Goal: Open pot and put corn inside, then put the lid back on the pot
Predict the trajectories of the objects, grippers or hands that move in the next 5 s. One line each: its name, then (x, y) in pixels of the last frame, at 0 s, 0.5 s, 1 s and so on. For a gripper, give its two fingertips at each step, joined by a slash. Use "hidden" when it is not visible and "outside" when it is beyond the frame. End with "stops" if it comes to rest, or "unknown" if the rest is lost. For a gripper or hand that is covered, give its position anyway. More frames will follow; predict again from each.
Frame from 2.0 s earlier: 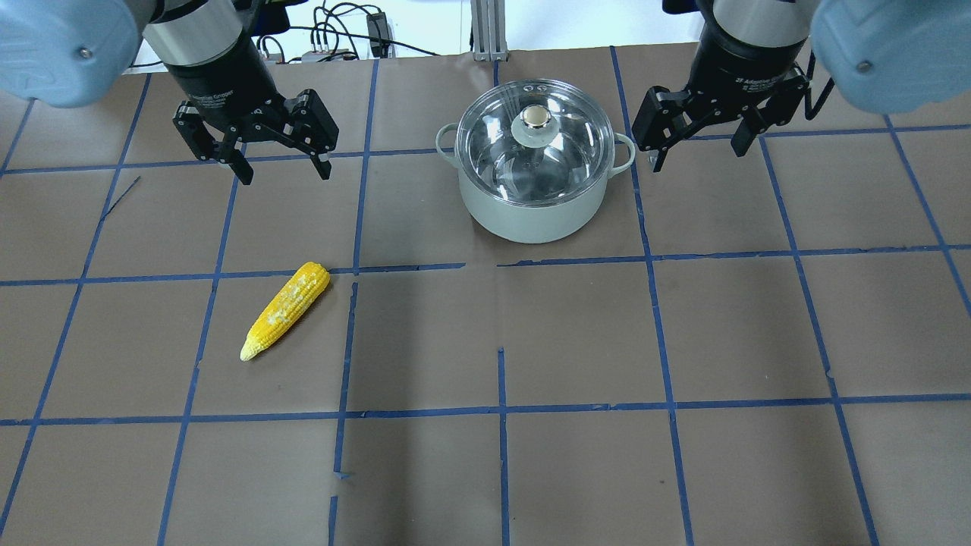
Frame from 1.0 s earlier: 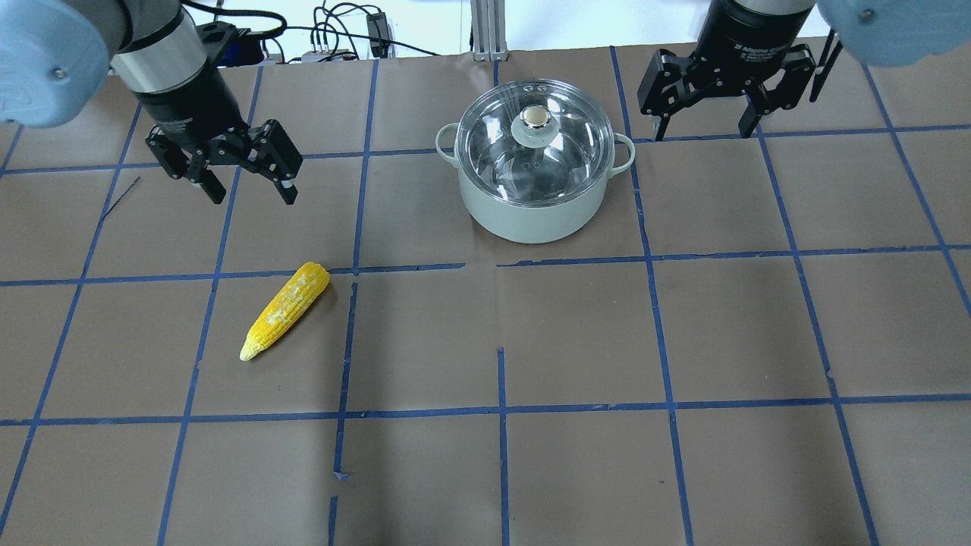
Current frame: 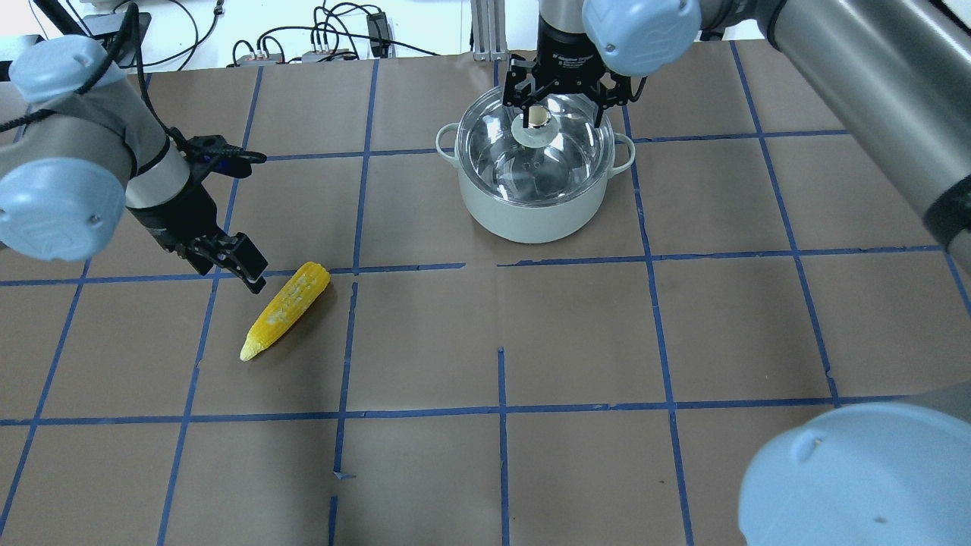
glass pot lid: (534, 141) (534, 141) (534, 141) (534, 141) (534, 137) (555, 126) (658, 102) (733, 103) (763, 111) stops
yellow corn cob: (285, 309) (285, 309) (285, 309) (285, 309) (285, 309) (285, 309) (285, 309) (298, 306) (322, 262) (369, 135) (472, 85)
robot's left gripper: (217, 278)/(265, 296) (235, 294)/(282, 313) (247, 307)/(291, 328) (255, 306)/(296, 329) (260, 301)/(300, 322) (268, 294)/(306, 316) (273, 294)/(309, 314) (291, 299)/(311, 307) (319, 253)/(333, 257) (359, 124)/(377, 123) (468, 72)/(482, 70)
robot's right gripper: (520, 128)/(582, 128) (512, 131)/(570, 133) (513, 132)/(564, 134) (512, 122)/(558, 124) (516, 127)/(547, 128) (532, 106)/(566, 107) (639, 82)/(676, 81) (716, 82)/(754, 80) (748, 91)/(785, 89) stops

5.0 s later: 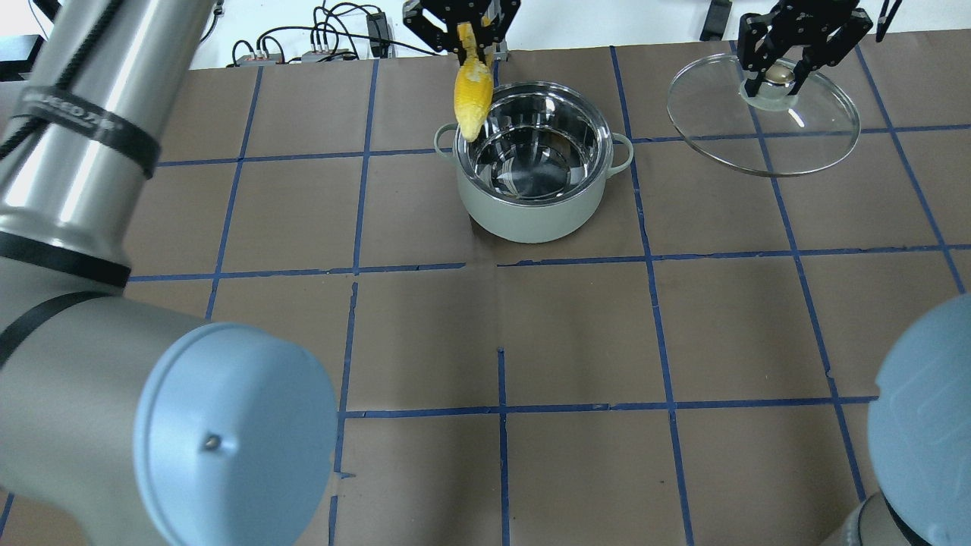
glass pot lid: (765, 112) (763, 112) (762, 112) (760, 112) (758, 113) (757, 114) (748, 113) (721, 111) (677, 110) (594, 113) (554, 126)
yellow corn cob: (472, 85) (537, 133) (539, 144) (532, 150) (532, 159) (522, 163) (507, 160) (517, 159) (526, 158) stops
robot's left gripper: (468, 72)/(482, 70) (538, 119)/(551, 118) (532, 142)/(545, 142) (526, 137)/(540, 136) (527, 132)/(546, 131) (509, 126)/(564, 123) (489, 115)/(544, 114) (431, 84)/(496, 84) (346, 71)/(412, 71) (320, 59)/(381, 57) (282, 46)/(337, 41)
robot's right gripper: (749, 94)/(785, 92) (748, 92)/(785, 91) (746, 92)/(783, 91) (745, 93)/(781, 91) (742, 94)/(779, 92) (741, 94)/(777, 92) (740, 93)/(777, 91) (736, 90)/(773, 88) (657, 88)/(694, 86) (576, 94)/(611, 93) (538, 109)/(571, 110)

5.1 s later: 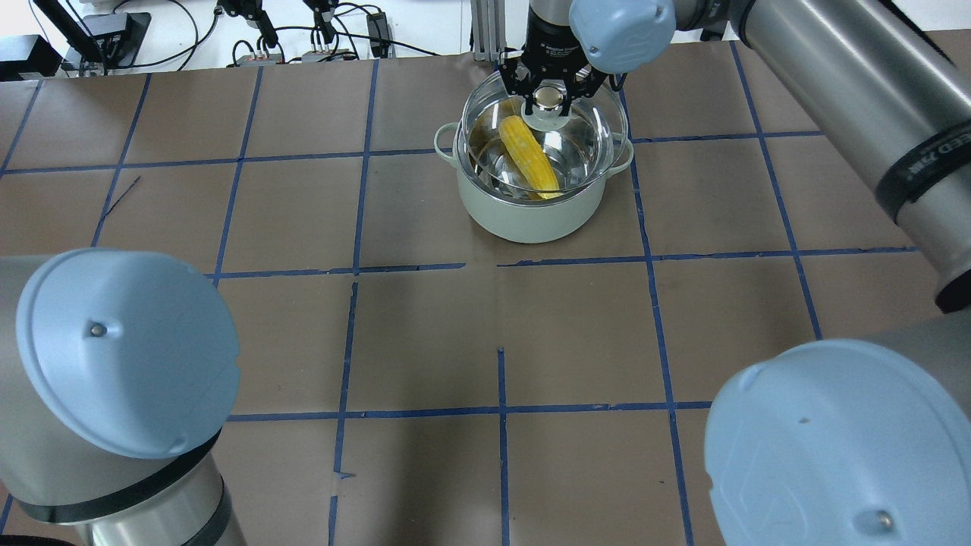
robot's left gripper: (274, 43)/(328, 38) (230, 53)/(290, 49) (229, 159)/(290, 158) (226, 180)/(296, 180) (216, 178)/(287, 177) (214, 182)/(286, 181) (210, 191)/(283, 189) (210, 193)/(283, 190) (212, 193)/(284, 191) (221, 196)/(297, 188) (226, 197)/(301, 189)
robot's right gripper: (529, 111)/(562, 113) (519, 120)/(551, 121) (516, 118)/(548, 119) (516, 122)/(547, 123) (516, 123)/(550, 124) (509, 112)/(566, 113) (517, 104)/(576, 104) (521, 97)/(580, 97) (560, 100)/(622, 97) (594, 112)/(660, 109) (637, 115)/(707, 115)

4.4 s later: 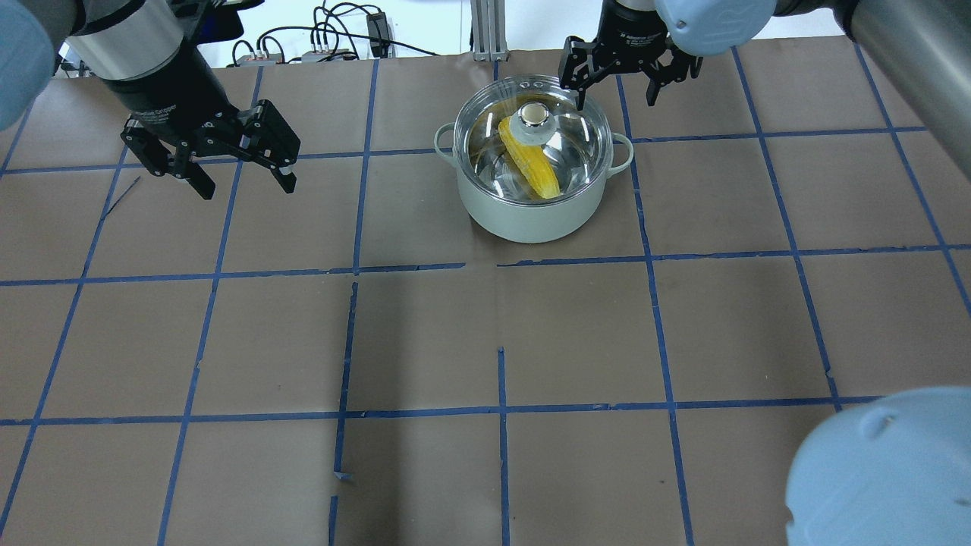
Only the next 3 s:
robot's right gripper: (589, 111)/(654, 107) (633, 115)/(703, 115) (653, 123)/(726, 121) (669, 120)/(742, 118) (668, 120)/(740, 118) (667, 120)/(740, 118) (669, 131)/(746, 129)

